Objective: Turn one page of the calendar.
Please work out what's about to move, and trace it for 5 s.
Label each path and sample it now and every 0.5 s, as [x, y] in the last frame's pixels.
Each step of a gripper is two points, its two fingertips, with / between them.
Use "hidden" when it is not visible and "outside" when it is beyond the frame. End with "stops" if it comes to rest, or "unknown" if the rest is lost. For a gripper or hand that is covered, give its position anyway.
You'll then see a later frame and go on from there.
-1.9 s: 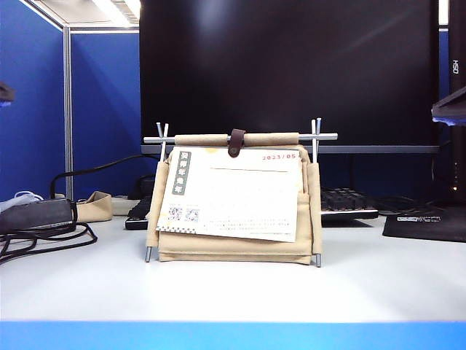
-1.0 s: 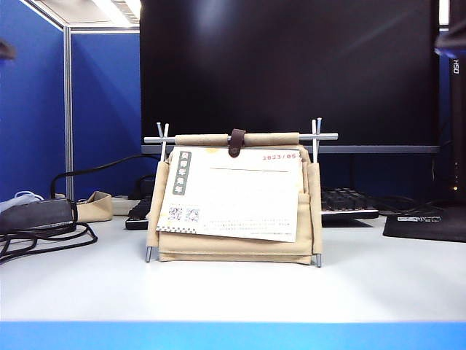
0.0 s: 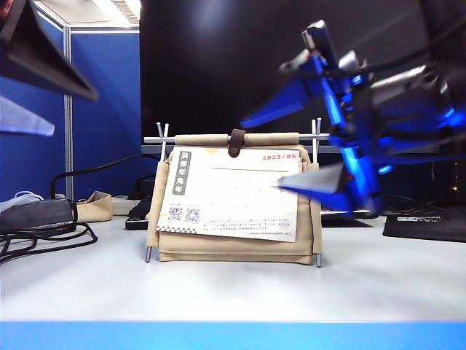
white May calendar page: [231, 193] [231, 193] [231, 193] [231, 193] [231, 193] [231, 193] [233, 191] [236, 188] [219, 170] [212, 158] [192, 141]
beige fabric calendar stand: [235, 198] [235, 198] [235, 198] [235, 198] [235, 198] [235, 198] [237, 197] [239, 196] [214, 193] [205, 192] [205, 192]
robot's right gripper: [247, 121]/[275, 182] [241, 138]/[252, 211] [181, 165]/[209, 226] [210, 182]/[244, 230] [222, 178]/[254, 231] [224, 206]/[259, 263] [238, 193]/[268, 248] [242, 175]/[268, 229] [234, 134]/[253, 189] [216, 102]/[232, 161] [193, 86]/[200, 119]

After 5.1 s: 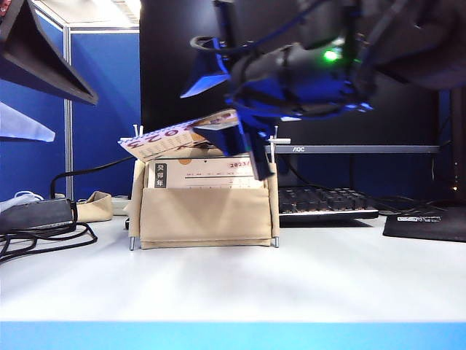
white May calendar page: [186, 136] [179, 118] [185, 98] [199, 93] [202, 98] [202, 106] hidden hidden hidden hidden hidden
robot's left gripper: [65, 131]/[100, 96] [64, 134]/[99, 99] [58, 148]/[94, 114] [58, 147]/[95, 113] [74, 143]/[107, 106] [73, 144]/[107, 105] [74, 144]/[106, 105] [30, 27]/[33, 25] [4, 69]/[4, 69] [4, 157]/[5, 157] [8, 195]/[8, 195]
robot's right gripper: [186, 96]/[195, 129] [186, 92]/[187, 94] [192, 58]/[194, 75] [220, 55]/[223, 73] [214, 83]/[217, 99] [211, 69]/[217, 100] [230, 49]/[234, 74] outside [416, 124]/[424, 127] [452, 187]/[462, 189] [464, 220]/outside

